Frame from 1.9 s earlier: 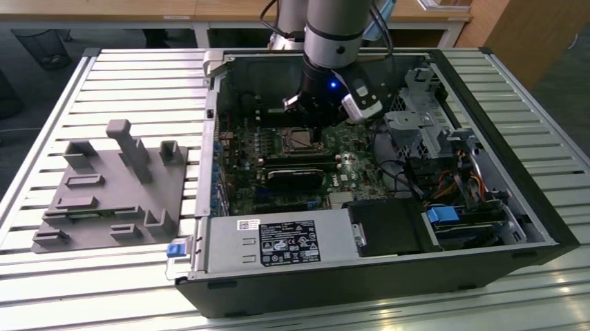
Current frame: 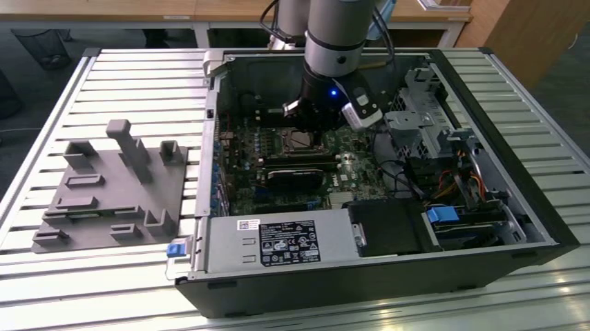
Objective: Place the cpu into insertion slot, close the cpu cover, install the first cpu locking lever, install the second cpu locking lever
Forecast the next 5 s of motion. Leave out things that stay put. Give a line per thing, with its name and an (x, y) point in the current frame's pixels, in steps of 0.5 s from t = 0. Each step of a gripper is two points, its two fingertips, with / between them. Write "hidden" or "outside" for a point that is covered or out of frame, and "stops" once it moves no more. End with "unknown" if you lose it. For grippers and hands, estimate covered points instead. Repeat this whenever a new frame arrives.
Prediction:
gripper: (315, 148)/(314, 148) (314, 148)/(314, 148) (314, 151)/(314, 151) (310, 153)/(310, 153) (302, 154)/(302, 154) (300, 155)/(300, 155) (298, 155)/(297, 155) stops

